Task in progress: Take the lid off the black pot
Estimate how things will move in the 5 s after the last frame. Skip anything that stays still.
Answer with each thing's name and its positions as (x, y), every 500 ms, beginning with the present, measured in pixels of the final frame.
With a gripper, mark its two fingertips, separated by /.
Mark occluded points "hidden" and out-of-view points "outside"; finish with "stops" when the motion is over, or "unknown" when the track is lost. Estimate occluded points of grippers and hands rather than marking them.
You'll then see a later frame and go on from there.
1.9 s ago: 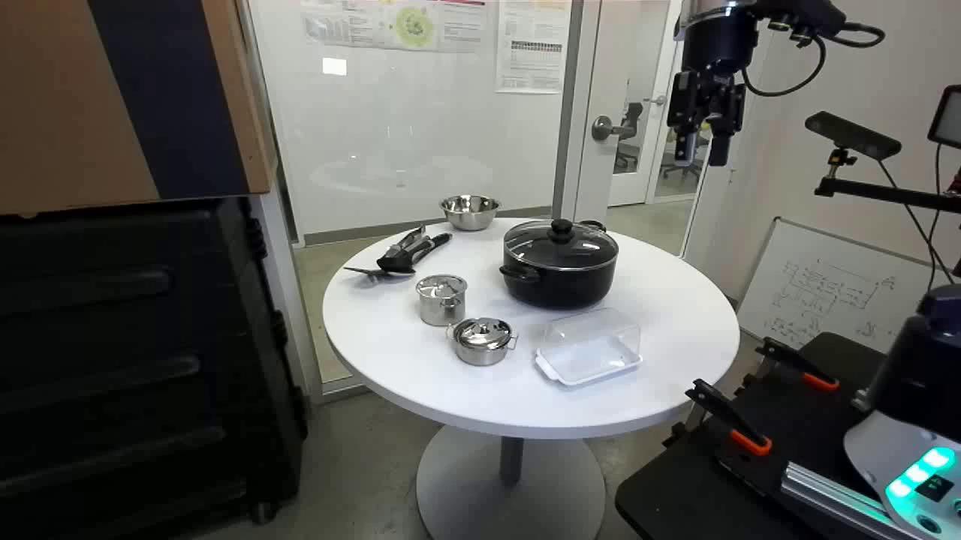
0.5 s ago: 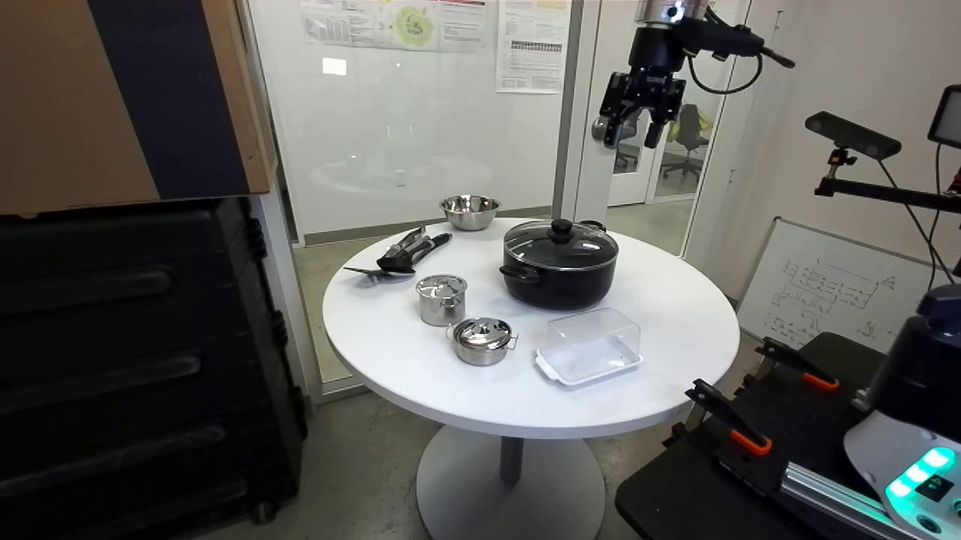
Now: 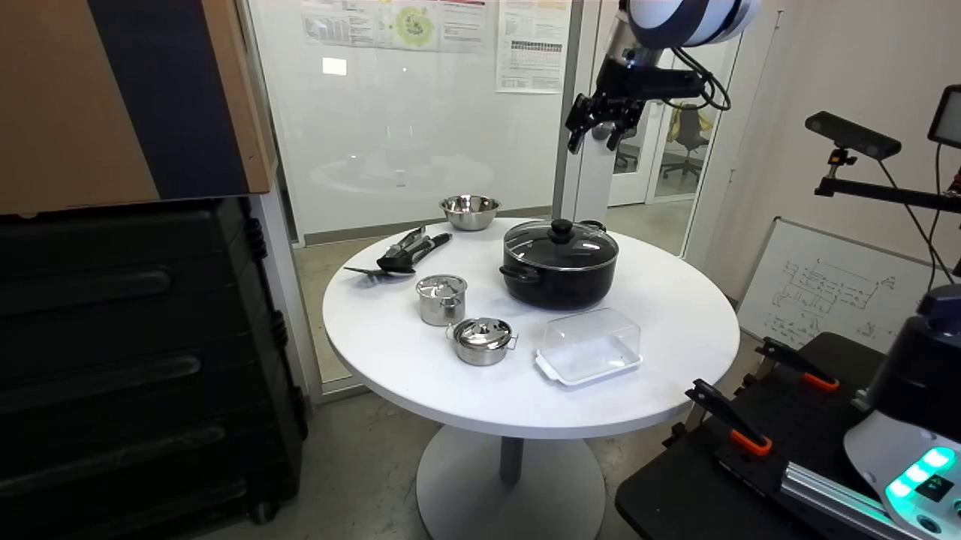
gripper: (608, 149)/(573, 153) (597, 177)/(561, 182) (591, 195)/(555, 199) (588, 207)/(552, 209) (587, 216)/(552, 219) (575, 223)/(556, 224) (580, 222)/(552, 225) (578, 223)/(553, 225) (574, 225)/(555, 226) (565, 201)/(546, 199) (588, 144)/(568, 139)

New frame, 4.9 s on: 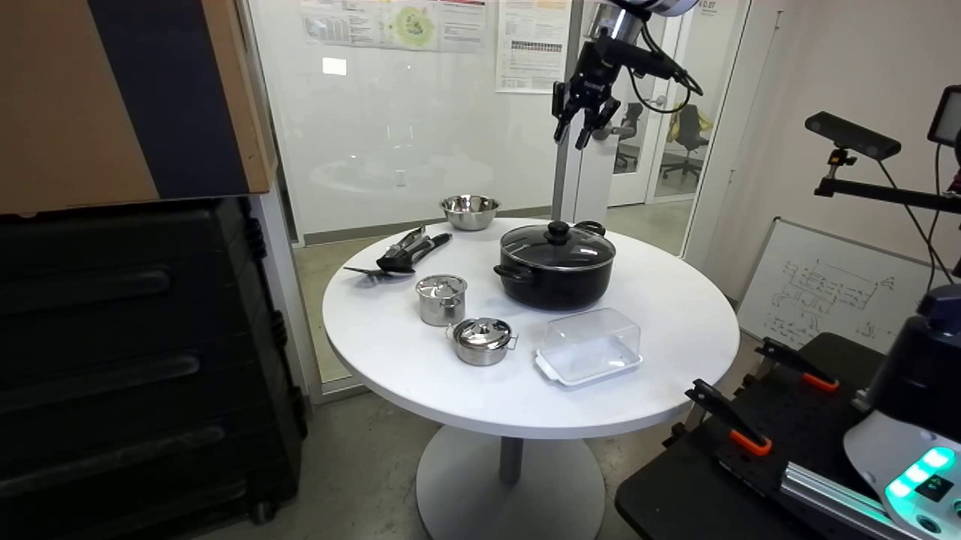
glass lid with black knob: (557, 246) (557, 246) (557, 246) (557, 246) (557, 246) (556, 246) (556, 246) (556, 246) (562, 220) (605, 217) (663, 230)
gripper: (579, 150)/(559, 146) (599, 157)/(568, 151) (592, 196)/(557, 197) (585, 218)/(552, 222) (578, 223)/(547, 228) (571, 228)/(543, 233) (563, 229)/(545, 232) (563, 229)/(545, 232) (567, 204)/(548, 206) (610, 196)/(591, 197) (669, 209)/(648, 213)

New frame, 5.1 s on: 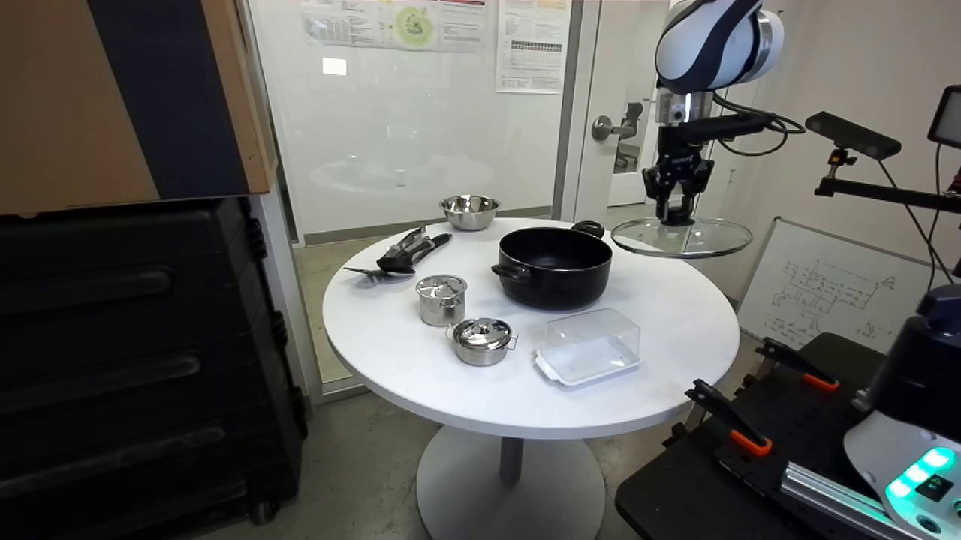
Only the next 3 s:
glass lid with black knob: (680, 235) (698, 252) (672, 272) (666, 282) (664, 292) (662, 301) (662, 301)
gripper: (684, 215)/(664, 220) (703, 231)/(682, 237) (675, 250)/(655, 256) (662, 265)/(643, 272) (670, 268)/(650, 275) (672, 265)/(647, 275) (673, 254)/(636, 267)

